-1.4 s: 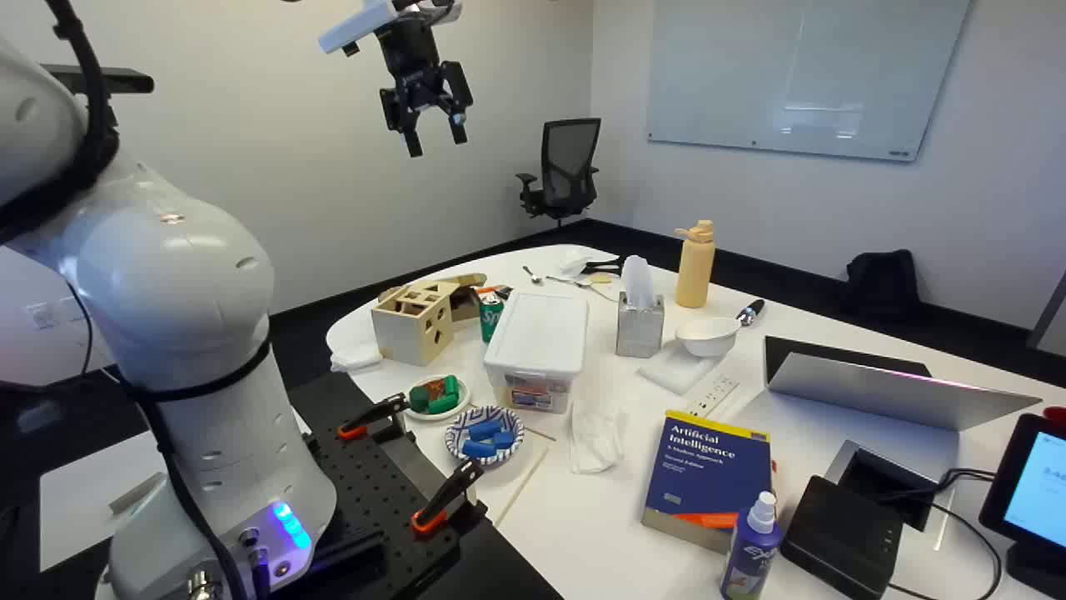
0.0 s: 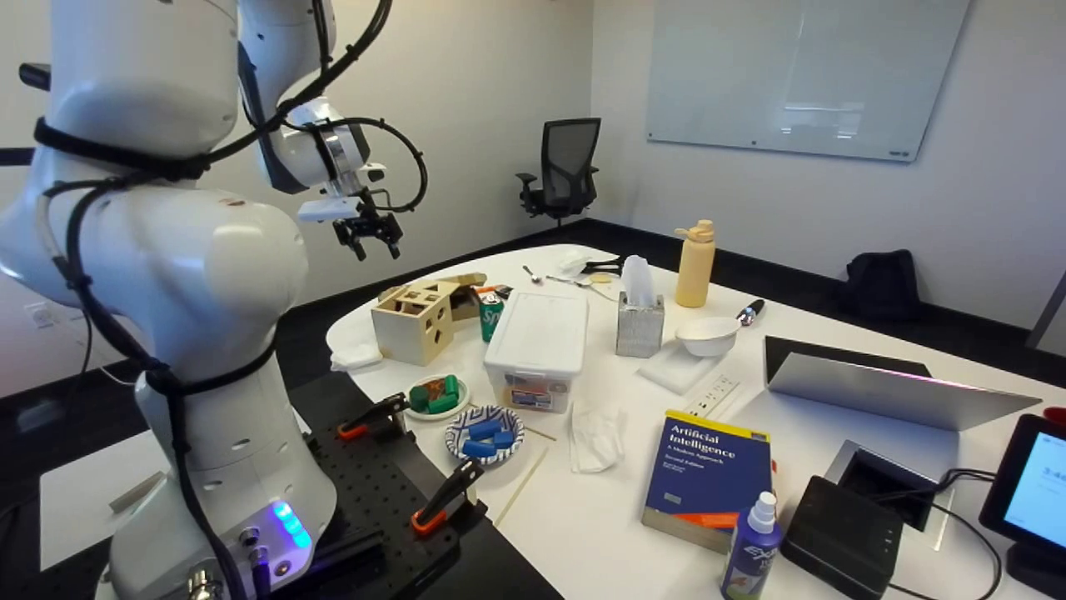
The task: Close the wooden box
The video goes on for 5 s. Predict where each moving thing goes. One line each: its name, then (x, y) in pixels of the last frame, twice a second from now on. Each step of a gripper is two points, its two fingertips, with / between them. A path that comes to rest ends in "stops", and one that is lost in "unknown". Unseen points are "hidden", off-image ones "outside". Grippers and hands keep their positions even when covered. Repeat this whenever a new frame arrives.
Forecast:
wooden shape sorter box: (413, 323) (413, 323) (413, 323) (413, 322) (413, 322) (411, 324) (405, 330) (398, 339) (394, 343) (391, 348) (388, 352)
gripper: (395, 257)/(364, 258) (408, 279)/(381, 279) (428, 279)/(405, 275) (444, 274)/(422, 267) (442, 274)/(420, 268) (442, 281)/(421, 274) (435, 287)/(413, 281) (427, 296)/(405, 290) (427, 306)/(404, 301) stops

